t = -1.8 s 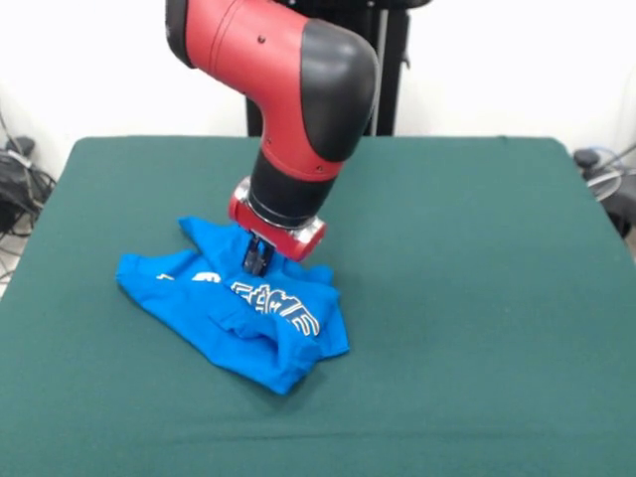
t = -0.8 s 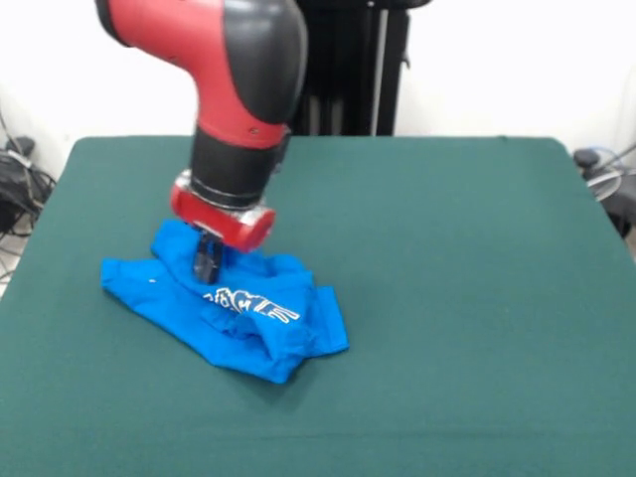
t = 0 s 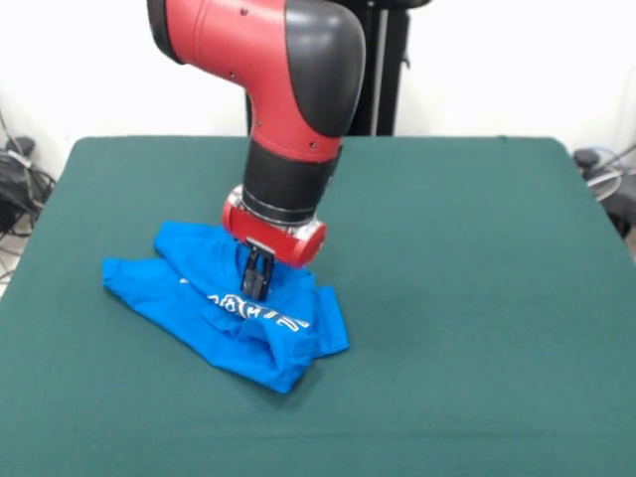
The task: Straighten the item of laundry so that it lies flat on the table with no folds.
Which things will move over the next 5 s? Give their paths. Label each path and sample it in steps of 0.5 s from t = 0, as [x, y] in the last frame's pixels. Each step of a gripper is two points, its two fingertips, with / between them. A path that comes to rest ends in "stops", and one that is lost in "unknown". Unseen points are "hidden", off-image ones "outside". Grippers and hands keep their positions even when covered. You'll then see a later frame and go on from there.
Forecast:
blue printed T-shirt: [237, 302] [235, 303] [235, 304] [237, 308] [253, 327] [283, 361] [311, 390] stops
gripper: [253, 299]/[253, 299] [247, 309]/[247, 309] [247, 310]/[247, 310] [250, 313]/[250, 313] [260, 331]/[260, 331] [301, 377]/[301, 377] [328, 403]/[328, 403] [281, 340]/[281, 340] [118, 253]/[118, 253] outside [0, 258]/[0, 258]

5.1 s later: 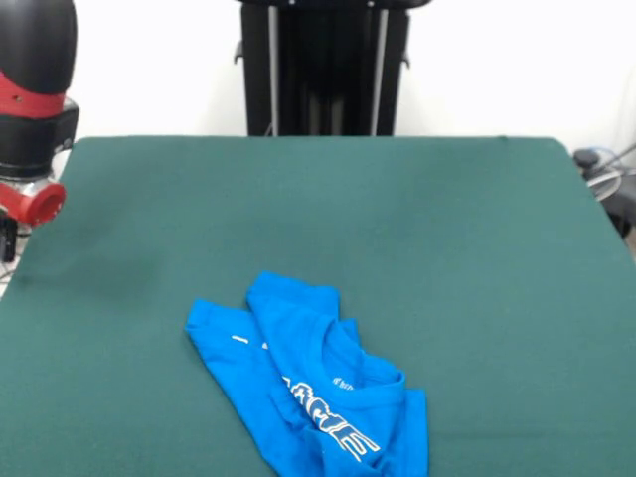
blue printed T-shirt: [313, 392] [313, 392] [313, 392] [313, 392] [313, 392] [311, 392] [302, 394] [296, 396] [294, 396] [292, 396] [286, 396]
gripper: [0, 258]/[0, 258] [22, 271]/[22, 271] [49, 277]/[49, 277] [108, 290]/[108, 290] [192, 310]/[192, 310] [204, 317]/[204, 317] [168, 331]/[168, 331] [155, 335]/[155, 335] [152, 336]/[152, 336] [149, 338]/[149, 338] [140, 338]/[140, 338]

